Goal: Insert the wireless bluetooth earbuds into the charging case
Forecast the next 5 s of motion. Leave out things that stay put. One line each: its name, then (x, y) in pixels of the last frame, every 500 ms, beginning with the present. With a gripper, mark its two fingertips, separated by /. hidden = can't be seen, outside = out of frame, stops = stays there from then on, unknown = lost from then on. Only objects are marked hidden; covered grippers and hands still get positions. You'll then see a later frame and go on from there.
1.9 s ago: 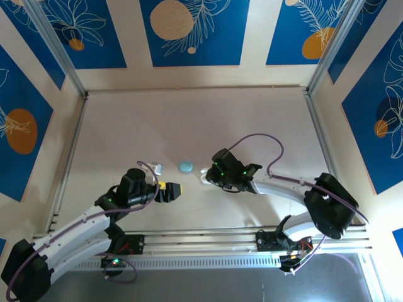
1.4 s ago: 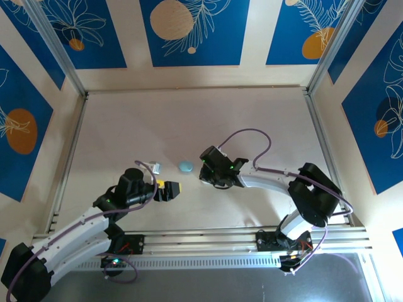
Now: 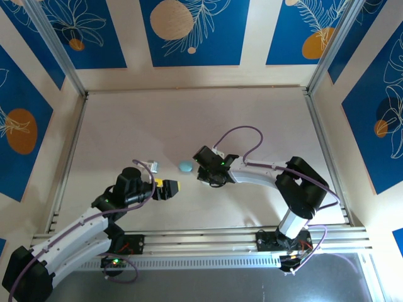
robot's left gripper: (163, 181)/(178, 183) (163, 181)/(178, 183) (163, 181)/(178, 183) (163, 181)/(178, 183) (163, 181)/(178, 183) (166, 184)/(179, 185) (184, 193)/(188, 193) (202, 191)/(204, 192) (206, 191)/(207, 192) (207, 191)/(208, 191) (201, 189)/(202, 190)
robot's right gripper: (204, 175)/(207, 175) (205, 174)/(207, 175) (205, 174)/(207, 174) (206, 175)/(208, 175) (203, 175)/(209, 177) (207, 172)/(212, 173) (215, 161)/(220, 163) (212, 164)/(216, 165) (209, 166)/(212, 167) (207, 172)/(209, 173) (205, 177)/(211, 178)

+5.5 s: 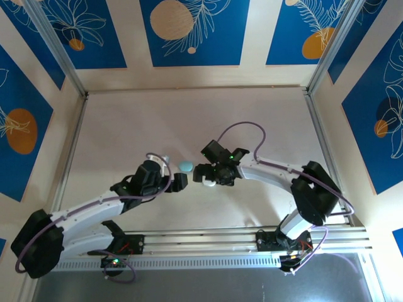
white charging case: (209, 181) (209, 181) (209, 177) (207, 171) stops
robot's left gripper: (169, 177)/(186, 178) (158, 176)/(177, 176) (159, 177)/(177, 177) (157, 176)/(176, 175) (156, 172)/(175, 171) (134, 151)/(156, 149) (112, 149)/(135, 147) (116, 152)/(138, 152) (120, 146)/(142, 147) (123, 142)/(144, 144) (122, 142)/(144, 144)
robot's right gripper: (199, 178)/(220, 181) (200, 180)/(218, 182) (203, 178)/(215, 180) (202, 169)/(213, 169) (198, 169)/(214, 169) (211, 154)/(233, 155) (262, 151)/(284, 157) (273, 152)/(293, 159) (256, 145)/(277, 145) (256, 139)/(276, 138) (255, 140)/(275, 139)

